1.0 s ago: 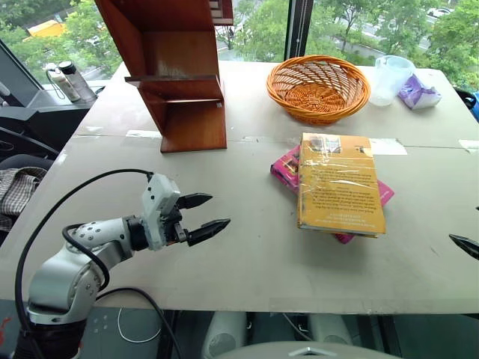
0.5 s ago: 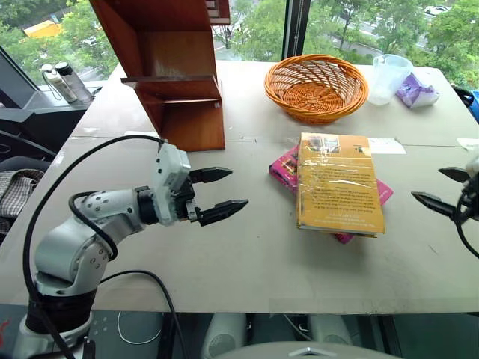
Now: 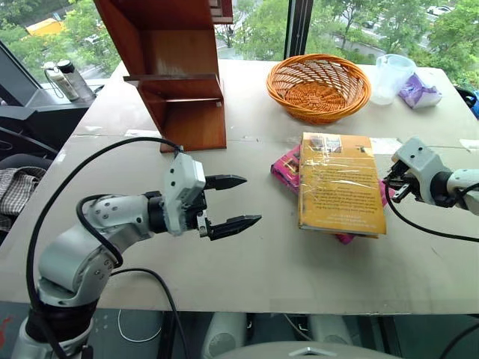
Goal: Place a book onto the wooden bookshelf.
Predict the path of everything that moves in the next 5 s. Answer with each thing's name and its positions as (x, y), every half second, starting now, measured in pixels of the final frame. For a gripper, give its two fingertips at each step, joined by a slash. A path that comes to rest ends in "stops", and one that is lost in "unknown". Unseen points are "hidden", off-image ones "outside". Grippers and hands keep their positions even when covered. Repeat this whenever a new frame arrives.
yellow book: (338, 182) (327, 182) (314, 181) (304, 177) (292, 166) (280, 155) (239, 104) (185, 69) (173, 66) (175, 67) (177, 67)
left gripper: (248, 180)/(262, 217) (246, 186)/(258, 207) (245, 193)/(254, 194) (250, 186)/(258, 180) (255, 181)/(262, 175) (259, 176)/(266, 171) (229, 124)/(232, 113) (190, 75)/(190, 57) (194, 88)/(199, 79) (218, 119)/(233, 127) (222, 165)/(244, 186)
right gripper: (368, 169)/(357, 190) (379, 177)/(367, 201) (398, 188)/(384, 215) (410, 186)/(392, 224) (409, 182)/(388, 219) (408, 177)/(385, 215) (413, 139)/(388, 177) (421, 108)/(392, 147) (423, 113)/(394, 151) (423, 132)/(395, 165) (436, 171)/(409, 197)

